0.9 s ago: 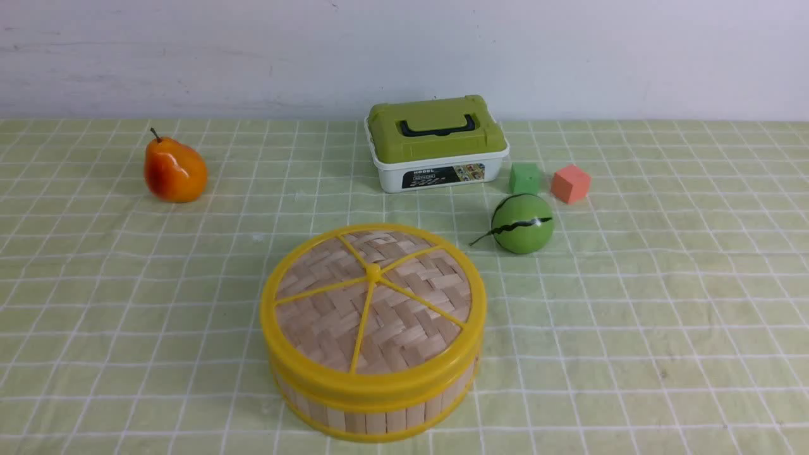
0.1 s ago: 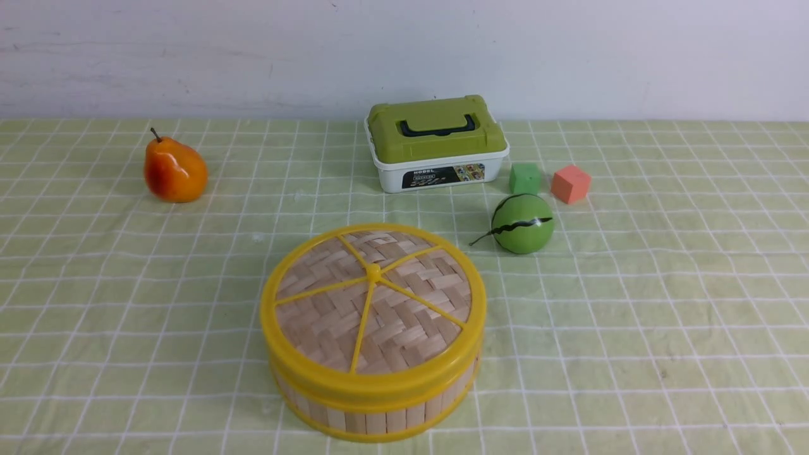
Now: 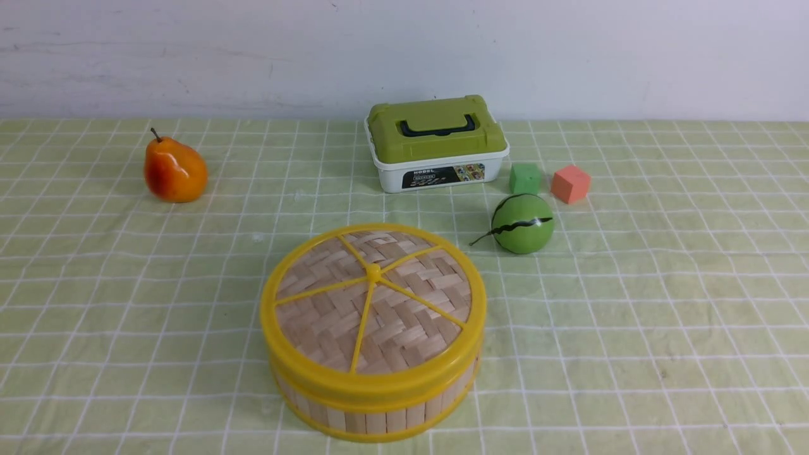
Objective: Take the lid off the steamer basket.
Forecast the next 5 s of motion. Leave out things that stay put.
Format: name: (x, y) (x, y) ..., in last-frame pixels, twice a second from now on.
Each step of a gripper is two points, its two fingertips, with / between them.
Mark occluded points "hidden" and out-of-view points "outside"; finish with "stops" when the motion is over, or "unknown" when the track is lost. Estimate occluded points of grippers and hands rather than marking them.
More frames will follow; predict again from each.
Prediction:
woven steamer lid with yellow rim: (373, 311) (373, 311) (373, 311) (373, 311) (373, 311) (373, 311) (373, 311) (373, 311) (373, 311) (406, 267) (462, 194)
robot's right gripper: outside outside outside outside outside outside (782, 255)/(785, 253) (476, 225)/(479, 222) (351, 268)/(379, 245) (361, 279)/(374, 268) (405, 180)/(413, 174)

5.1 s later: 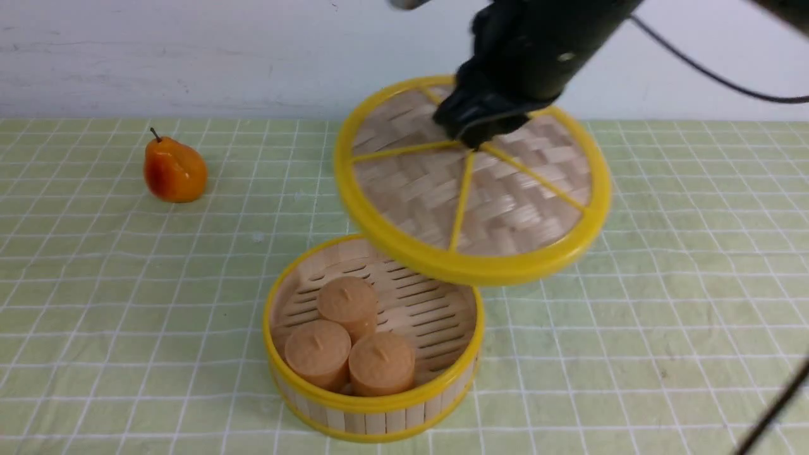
woven steamer lid with yellow rim: (473, 179) (652, 310) (629, 351) stops
robot's right gripper: (454, 142)/(462, 135) (648, 270)/(658, 267) (628, 302)/(657, 296) outside outside outside outside outside stops

